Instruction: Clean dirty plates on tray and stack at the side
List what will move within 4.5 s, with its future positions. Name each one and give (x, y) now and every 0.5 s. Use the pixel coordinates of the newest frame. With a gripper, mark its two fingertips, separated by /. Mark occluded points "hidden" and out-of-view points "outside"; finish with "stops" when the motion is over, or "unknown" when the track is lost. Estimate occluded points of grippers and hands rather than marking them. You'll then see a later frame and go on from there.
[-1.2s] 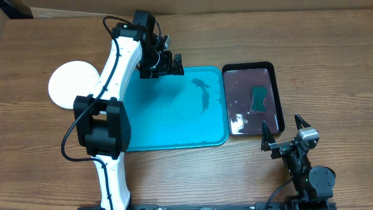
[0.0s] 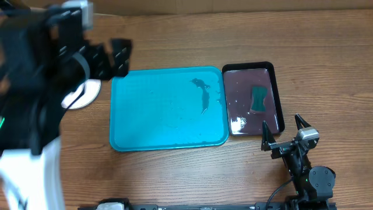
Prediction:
robot's left gripper: (91, 46)/(128, 45) (73, 106)/(114, 104) (64, 119)/(106, 120) (80, 118)/(107, 112) (95, 128)/(119, 119) (102, 124)/(132, 122) stops

